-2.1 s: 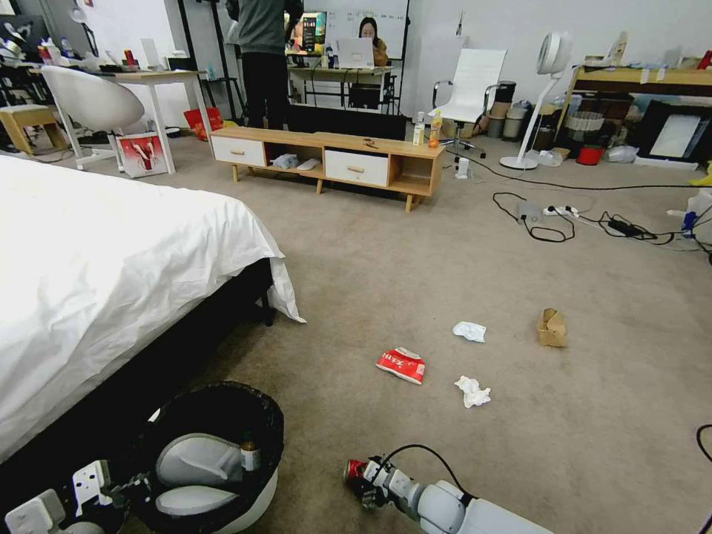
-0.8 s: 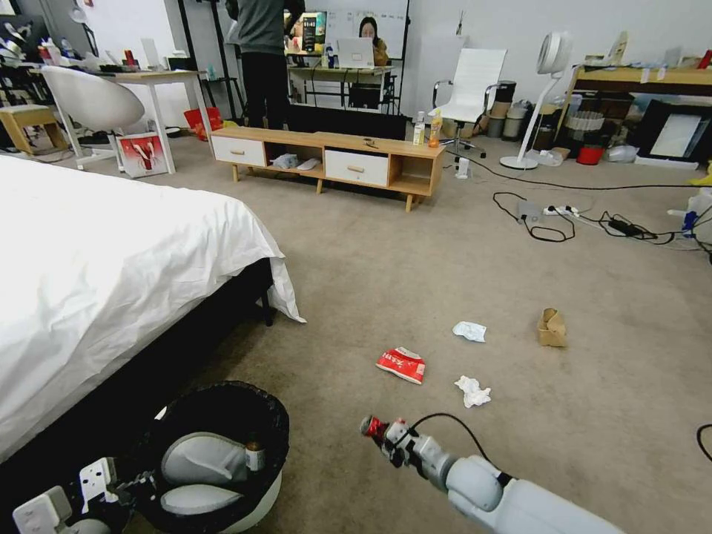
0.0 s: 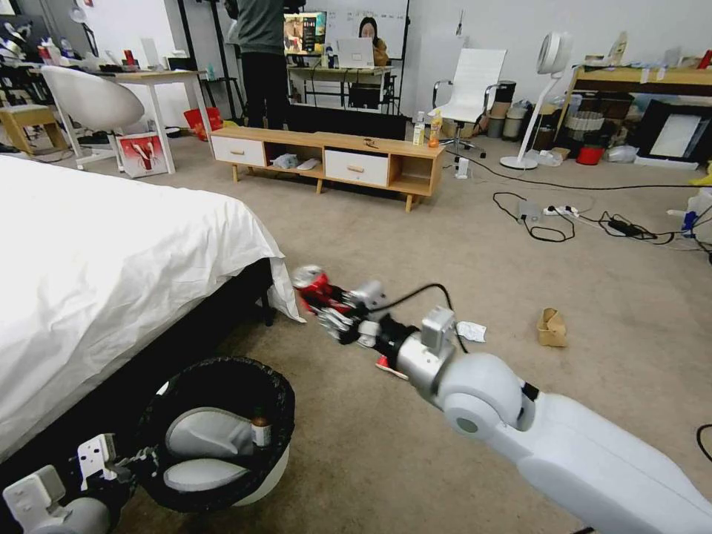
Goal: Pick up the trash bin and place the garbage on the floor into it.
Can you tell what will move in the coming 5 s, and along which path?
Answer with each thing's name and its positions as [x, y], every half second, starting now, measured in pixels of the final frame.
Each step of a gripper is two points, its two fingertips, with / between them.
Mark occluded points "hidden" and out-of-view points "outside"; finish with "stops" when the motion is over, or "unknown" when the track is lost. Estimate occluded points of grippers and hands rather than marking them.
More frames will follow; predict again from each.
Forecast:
trash bin with black liner: [216, 435] [218, 435] [218, 435] [217, 434] [217, 434] [217, 434] [217, 435] [215, 437] [210, 441] stops
crushed red soda can: [319, 295] [201, 316] [195, 344] [188, 372] [186, 398] [201, 414] [217, 429] [225, 440] [220, 443] stops
robot's left gripper: [157, 445]/[158, 444] [158, 442]/[159, 441] [157, 439]/[159, 438] [158, 439]/[159, 439] [158, 440]/[159, 439] [156, 440]/[158, 439] [157, 442]/[159, 441] [154, 443]/[156, 443] [150, 446]/[151, 445] [138, 457]/[139, 456] [148, 454]/[150, 453]
robot's right gripper: [326, 293]/[313, 302] [206, 310]/[188, 323] [170, 361]/[152, 376] [186, 381]/[169, 395] [189, 392]/[173, 406] [205, 389]/[166, 427] [219, 380]/[170, 427] [248, 299]/[195, 339] [384, 214]/[333, 229] [551, 216]/[490, 218] [595, 297]/[522, 298]

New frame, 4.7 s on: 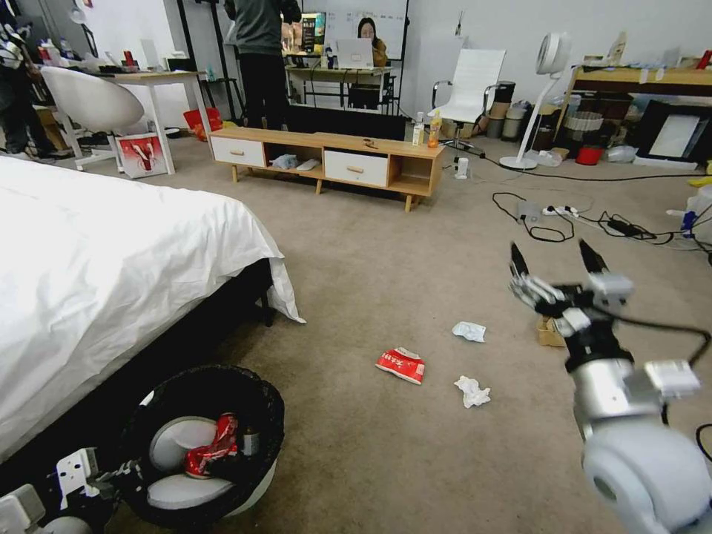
trash bin with black liner: [204, 447] [216, 446] [225, 443] [226, 444] [224, 445] [219, 447] stops
crushed red soda can: [212, 447] [224, 446] [232, 444] [233, 446] [232, 447] [228, 449] stops
crumpled white tissue: [473, 392] [473, 392] [472, 391] [460, 388] [429, 381] [429, 381] [429, 386] [435, 406] [439, 421] [443, 435] [446, 447]
robot's left gripper: [139, 456]/[141, 455] [154, 452]/[155, 452] [165, 449]/[167, 448] [167, 449]/[169, 448] [166, 451]/[168, 450] [157, 453]/[159, 453] stops
robot's right gripper: [580, 244]/[513, 246] [593, 325]/[520, 325] [588, 343]/[516, 341] [588, 344]/[517, 341] [587, 344]/[516, 342] [582, 345]/[512, 344] stops

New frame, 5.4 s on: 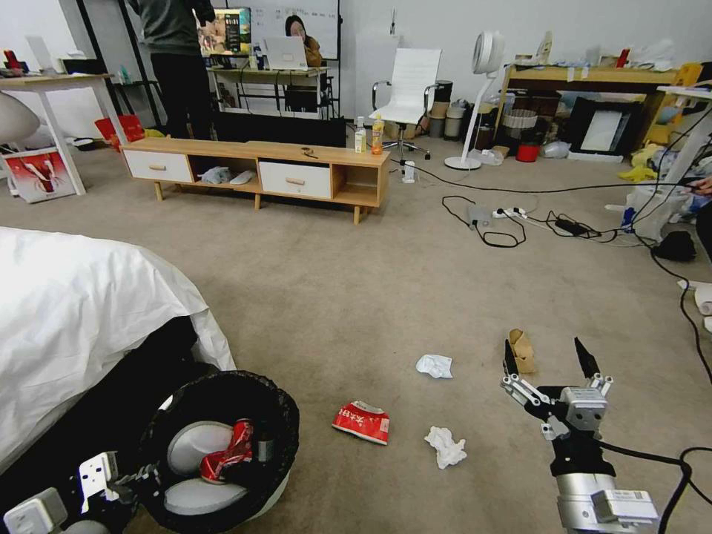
trash bin with black liner: [219, 452] [220, 451] [221, 451] [222, 453] [223, 456] [223, 460] [220, 463] stops
crushed red soda can: [228, 453] [229, 452] [229, 452] [230, 454] [230, 457] [231, 461] [229, 464] stops
robot's left gripper: [158, 459]/[160, 458] [160, 458]/[162, 458] [161, 459]/[163, 458] [160, 461]/[162, 460] [161, 464]/[163, 463] [163, 469]/[164, 468] [161, 473]/[163, 472] stops
robot's right gripper: [577, 346]/[508, 346] [578, 346]/[509, 346] [567, 348]/[503, 349] [517, 393]/[465, 394] [504, 427]/[457, 426] [502, 435]/[458, 434] [489, 436]/[448, 435] [480, 445]/[441, 444] [471, 444]/[433, 444] [464, 446]/[427, 446] [462, 448]/[426, 449]

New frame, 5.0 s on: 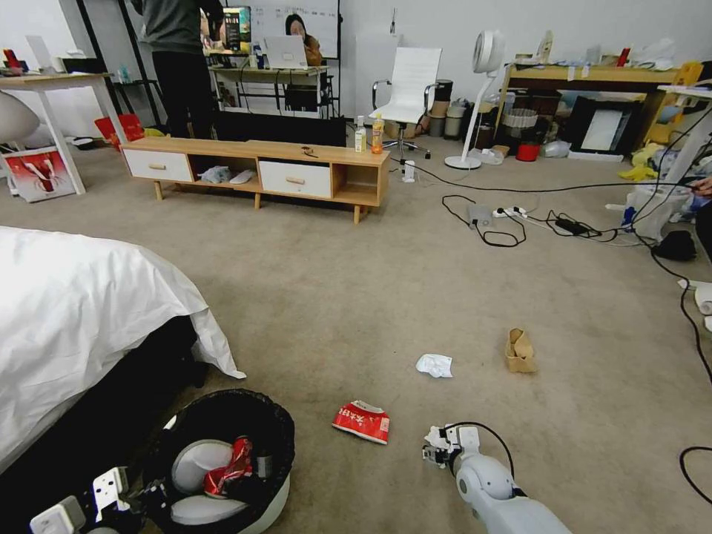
trash bin with black liner: [219, 467] [219, 468] [220, 467] [221, 467] [222, 463] [226, 455] [226, 452] stops
crushed red soda can: [229, 468] [230, 469] [231, 468] [232, 468] [233, 464] [237, 457] [236, 455] [235, 453] stops
crumpled white tissue: [446, 447] [446, 447] [446, 445] [442, 443] [445, 424] [426, 371] [302, 338] [190, 327] [191, 395] [216, 405] [240, 422]
robot's left gripper: [164, 477]/[165, 476] [164, 478]/[165, 477] [166, 477]/[167, 476] [166, 476]/[168, 476] [169, 473]/[170, 472] [171, 462]/[173, 461] [167, 455]/[169, 454] stops
robot's right gripper: [462, 448]/[426, 449] [459, 450]/[429, 451] [452, 450]/[441, 451] [446, 453]/[446, 453] [455, 433]/[455, 433] [445, 366]/[444, 366] [332, 276]/[332, 276] [199, 343]/[198, 343] [203, 401]/[203, 401] [228, 413]/[228, 413] [254, 429]/[254, 430]

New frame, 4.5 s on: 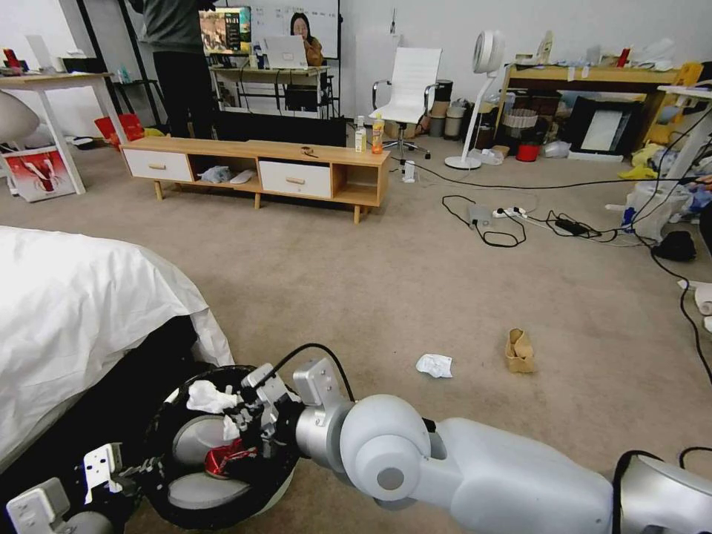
trash bin with black liner: [224, 447] [225, 447] [226, 447] [226, 447] [226, 448] [228, 451] [214, 451] [206, 456] [218, 459] [229, 463] [229, 464]
crushed red soda can: [231, 449] [233, 449] [234, 448] [234, 448] [235, 450] [236, 453] [224, 453] [217, 458] [226, 463] [236, 468] [236, 468]
crumpled white tissue: [216, 405] [240, 422] [251, 440] [260, 458] [264, 473] [260, 481] [249, 481] [243, 487] [253, 492] [263, 497] [263, 497]
robot's left gripper: [163, 452]/[165, 451] [166, 452]/[167, 451] [168, 451]/[170, 450] [168, 451]/[169, 450] [168, 453]/[169, 452] [168, 456]/[169, 455] [153, 458]/[155, 457] [142, 467]/[144, 466] [145, 477]/[147, 476] [163, 476]/[165, 475] [163, 476]/[165, 475]
robot's right gripper: [228, 413]/[228, 413] [254, 429]/[254, 430] [264, 428]/[260, 431] [279, 416]/[248, 438] [287, 395]/[239, 428] [299, 381]/[250, 411] [365, 270]/[316, 281] [513, 200]/[460, 197] [594, 254]/[523, 257] [592, 290]/[519, 295] [588, 298]/[516, 302]

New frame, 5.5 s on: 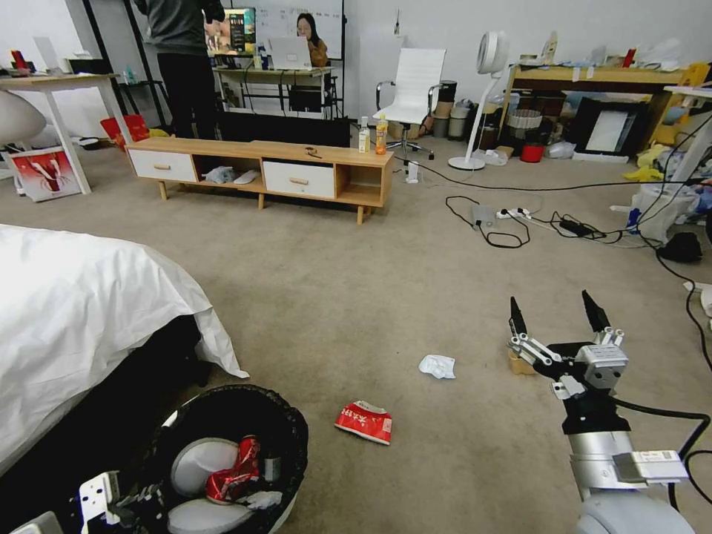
trash bin with black liner: [228, 466] [227, 468] [227, 468] [227, 468] [227, 468] [227, 469] [227, 469] [222, 471] [212, 474] [209, 478] [207, 478]
crushed red soda can: [235, 471] [234, 471] [233, 473] [233, 473] [233, 473] [234, 474] [234, 474] [230, 475] [222, 477] [218, 481] [217, 482]
crumpled white tissue: [261, 501] [261, 501] [261, 502] [260, 503] [261, 503] [262, 503] [261, 503] [258, 504] [250, 506] [247, 508] [245, 508]
robot's left gripper: [162, 478]/[163, 478] [163, 478]/[164, 477] [162, 479]/[164, 478] [162, 480]/[163, 479] [162, 481]/[164, 480] [163, 481]/[164, 481] [162, 481]/[163, 480] [158, 482]/[160, 482] [148, 488]/[150, 487] [143, 492]/[144, 491] [146, 494]/[148, 493]
robot's right gripper: [585, 299]/[514, 304] [582, 301]/[512, 306] [583, 303]/[512, 307] [583, 305]/[513, 310] [584, 306]/[513, 311] [579, 307]/[510, 313] [552, 306]/[488, 313] [458, 327]/[412, 333] [421, 378]/[381, 397] [400, 394]/[366, 419] [406, 407]/[377, 434]

